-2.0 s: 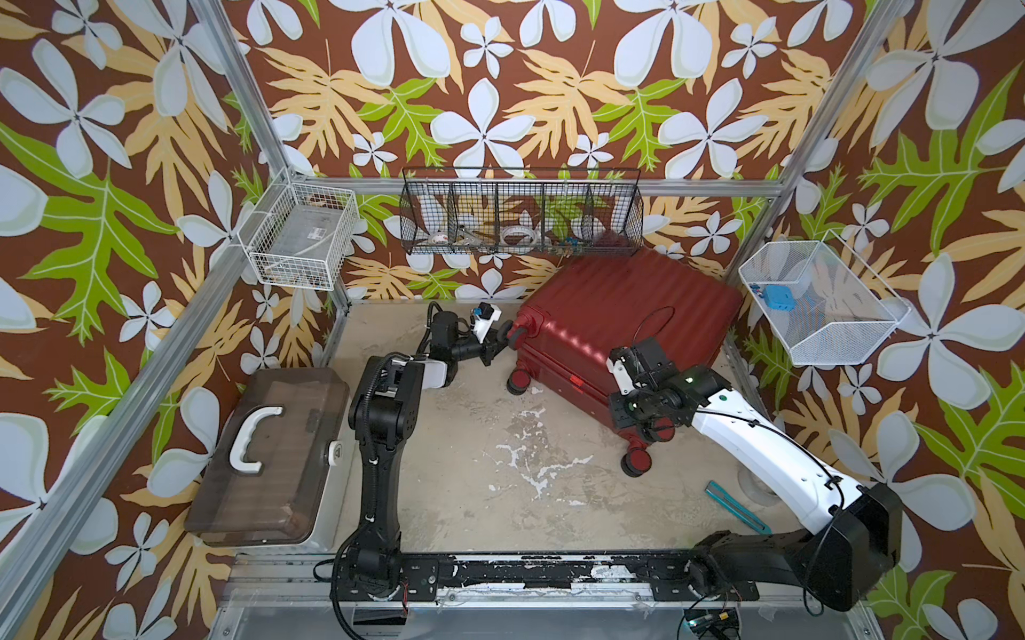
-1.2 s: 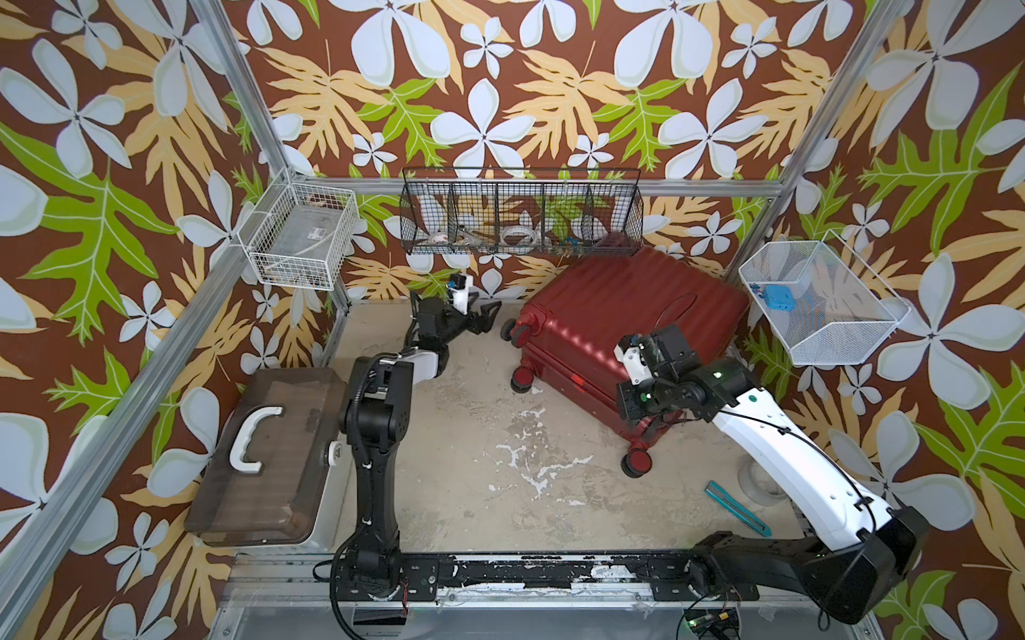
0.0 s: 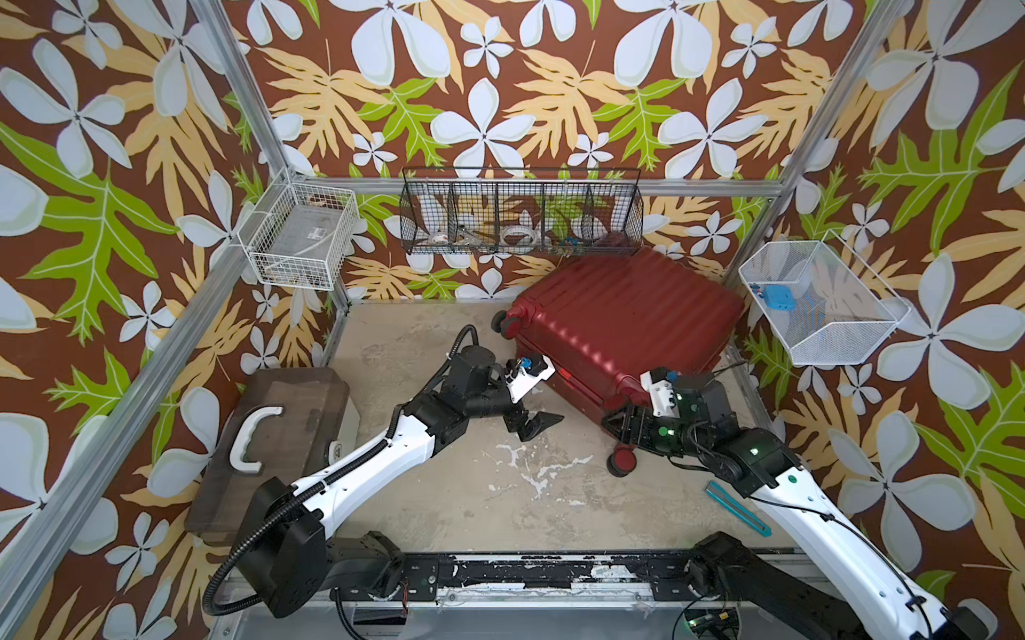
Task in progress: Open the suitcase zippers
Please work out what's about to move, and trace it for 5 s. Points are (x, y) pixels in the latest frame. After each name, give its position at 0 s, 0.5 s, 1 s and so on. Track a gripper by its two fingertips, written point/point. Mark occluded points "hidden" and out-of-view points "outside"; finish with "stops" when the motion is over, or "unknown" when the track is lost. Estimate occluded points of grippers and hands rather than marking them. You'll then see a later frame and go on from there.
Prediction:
red hard-shell suitcase: (621, 339) (609, 339) (609, 339) (603, 342) (598, 345) (594, 347) (594, 347) (592, 346) (590, 345) (588, 344) (567, 343)
robot's left gripper: (543, 378)/(562, 417) (578, 388)/(592, 432) (585, 390)/(601, 418) (583, 395)/(596, 409) (546, 399)/(557, 416) (536, 397)/(547, 414) (537, 396)/(548, 413) (537, 397)/(548, 413) (537, 394)/(548, 410) (537, 393)/(549, 409) (509, 385)/(521, 401)
robot's right gripper: (601, 421)/(621, 429) (621, 379)/(646, 384) (636, 393)/(666, 397) (640, 397)/(672, 401) (608, 450)/(634, 447) (589, 454)/(606, 444) (588, 442)/(600, 435) (578, 437)/(586, 431) (582, 428)/(585, 427) (591, 422)/(592, 422) (602, 410)/(603, 409)

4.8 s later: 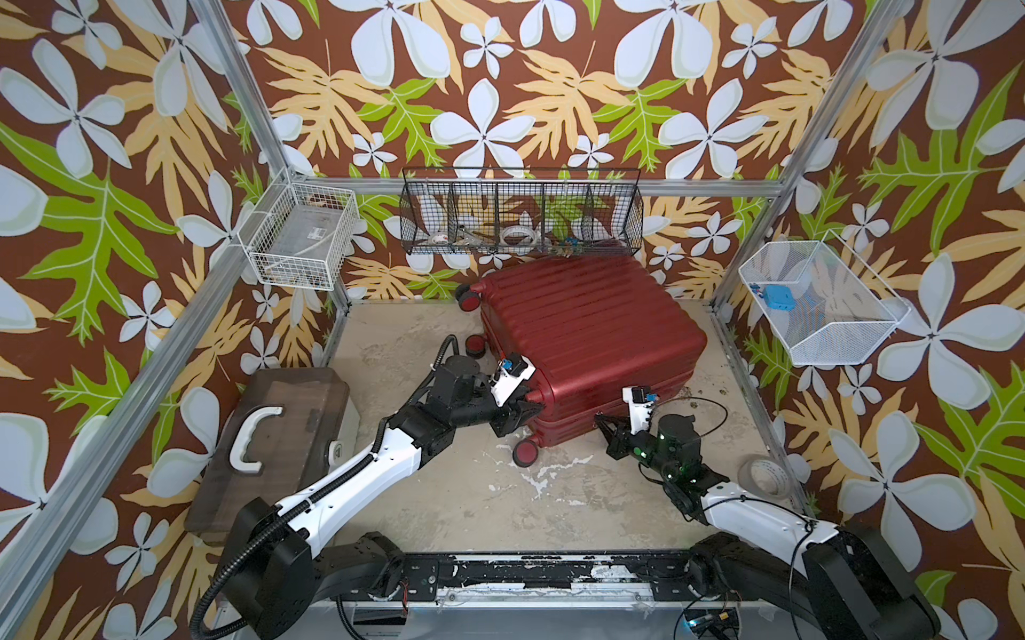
red hard-shell suitcase: (586, 344) (542, 342) (517, 342) stops
robot's left gripper: (528, 390)/(540, 406) (478, 382)/(492, 399) (463, 383)/(476, 400) (465, 385)/(479, 401) (467, 385)/(480, 400) (467, 385)/(481, 400) (466, 384)/(480, 399) (447, 370)/(460, 389) (413, 372)/(424, 392) (419, 366)/(437, 410) (424, 361)/(444, 401)
robot's right gripper: (596, 417)/(597, 417) (617, 397)/(618, 397) (578, 402)/(591, 395) (557, 402)/(574, 392) (558, 395)/(571, 390) (561, 389)/(570, 386) (563, 385)/(564, 384) (577, 379)/(578, 379) (599, 380)/(601, 379) (604, 408)/(605, 408) (577, 438)/(578, 437)

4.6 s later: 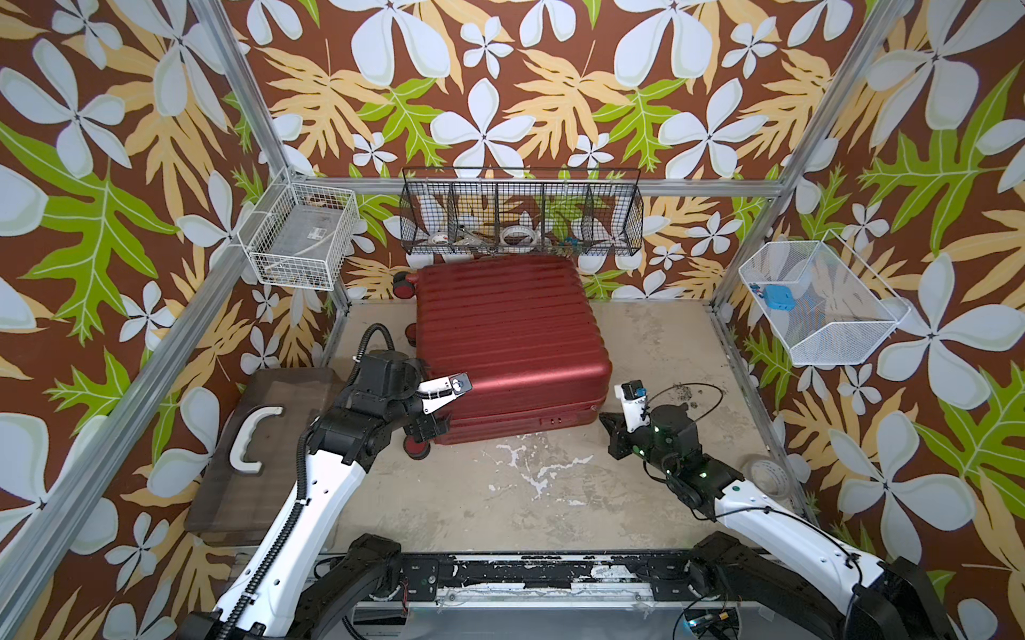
robot's left gripper: (432, 369)/(449, 414) (411, 354)/(431, 392) (382, 316)/(408, 352) (486, 330)/(509, 373) (497, 303)/(531, 334) (508, 305)/(542, 336) (536, 308)/(567, 342) (558, 357)/(583, 397) (559, 370)/(575, 396) (551, 376)/(565, 398) (529, 426)/(535, 465)
robot's right gripper: (598, 417)/(599, 416) (582, 437)/(583, 436) (615, 406)/(616, 406) (583, 422)/(599, 412) (577, 431)/(597, 422) (580, 420)/(581, 419) (574, 435)/(576, 434) (544, 459)/(545, 457) (560, 445)/(562, 444) (579, 428)/(580, 427) (584, 421)/(585, 421)

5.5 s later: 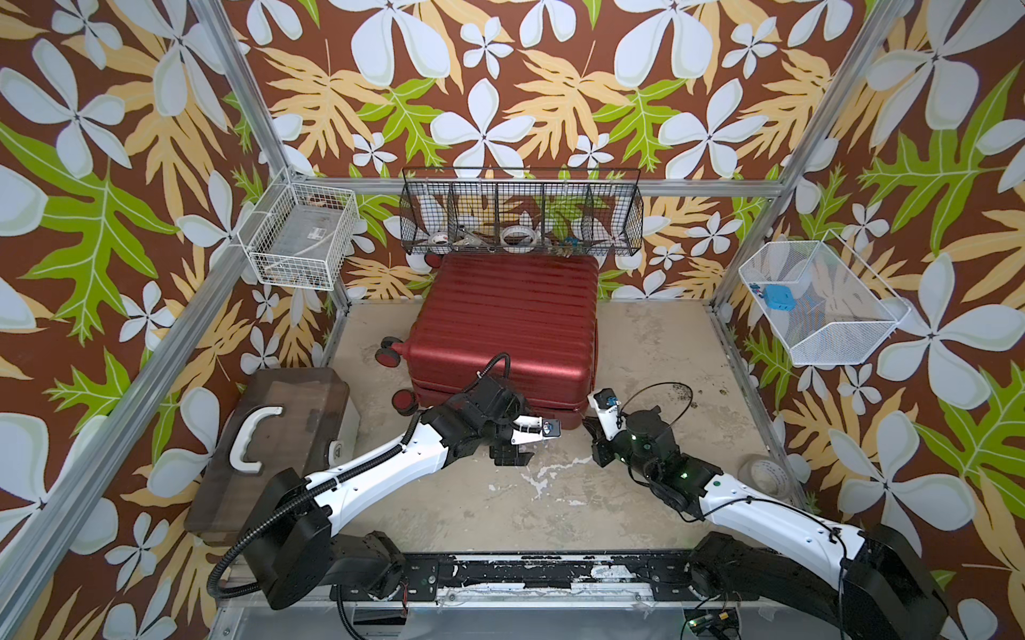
red hard-shell suitcase: (506, 341) (506, 341) (506, 342) (505, 343) (497, 346) (495, 349) (492, 352) (490, 354) (489, 354) (485, 359) (482, 362)
robot's left gripper: (532, 414)/(532, 454) (533, 411)/(533, 448) (536, 409)/(536, 443) (540, 428)/(540, 433) (520, 441)/(519, 448) (515, 441)/(514, 449) (514, 448)/(513, 456) (514, 448)/(514, 456) (515, 448)/(514, 456) (512, 451)/(512, 459) (510, 456)/(509, 464)
robot's right gripper: (584, 421)/(585, 421) (585, 422)/(586, 421) (586, 422)/(587, 421) (590, 422)/(591, 421) (606, 414)/(607, 414) (572, 438)/(586, 427) (554, 455)/(565, 448) (552, 458)/(560, 454) (549, 456)/(551, 455) (565, 440)/(566, 440) (566, 446)/(567, 445)

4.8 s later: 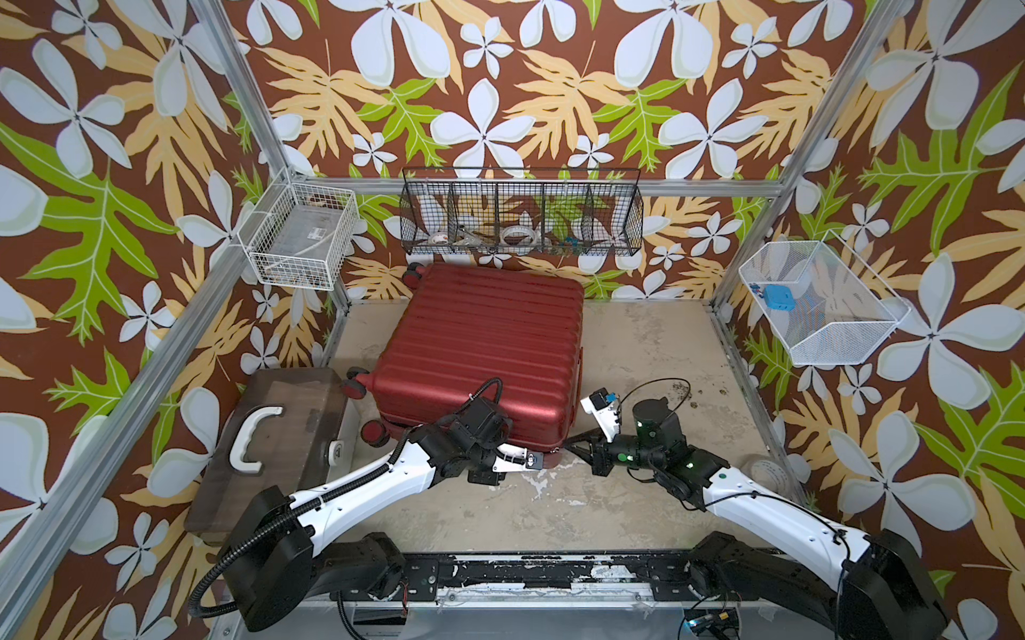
red hard-shell suitcase: (482, 362) (482, 363) (484, 378) (484, 387) (485, 392) (499, 388) (534, 387) (549, 385) stops
robot's left gripper: (510, 456)/(509, 464) (508, 459)/(507, 467) (488, 479)/(485, 487) (456, 497)/(452, 505) (458, 495)/(454, 503) (496, 493)/(492, 501) (617, 472)/(605, 508) (566, 402)/(563, 455) (446, 389)/(459, 440) (411, 386)/(410, 431) (431, 412)/(422, 455)
robot's right gripper: (565, 444)/(566, 443) (581, 430)/(582, 429) (588, 400)/(589, 399) (611, 357)/(612, 356) (603, 345)/(605, 344) (648, 364)/(671, 368) (648, 392)/(670, 395) (639, 432)/(654, 435) (636, 403)/(657, 407) (643, 403)/(667, 402) (641, 403)/(666, 402)

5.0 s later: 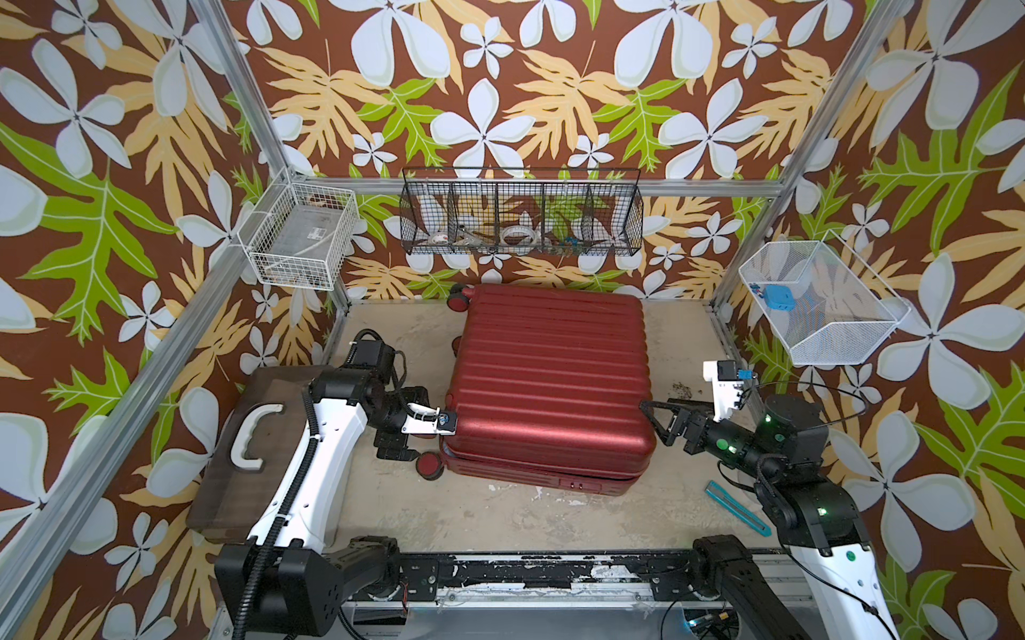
red hard-shell suitcase: (548, 387) (548, 387) (554, 383) (559, 366) (559, 351) (561, 342) (559, 341) (554, 341) (554, 345) (557, 356) (557, 358)
robot's left gripper: (431, 412)/(421, 455) (437, 415)/(434, 434) (438, 396)/(437, 420) (439, 311)/(452, 334) (435, 257)/(452, 280) (430, 226)/(448, 248) (418, 216)/(443, 243) (426, 288)/(465, 335) (511, 436)/(514, 482) (508, 491)/(505, 516) (514, 471)/(512, 505)
robot's right gripper: (641, 403)/(665, 402) (639, 403)/(664, 400) (648, 399)/(679, 383) (646, 397)/(688, 359) (570, 417)/(600, 374) (537, 414)/(569, 382) (519, 277)/(549, 268) (512, 224)/(542, 221) (517, 219)/(546, 217) (528, 210)/(554, 210) (534, 223)/(563, 221)

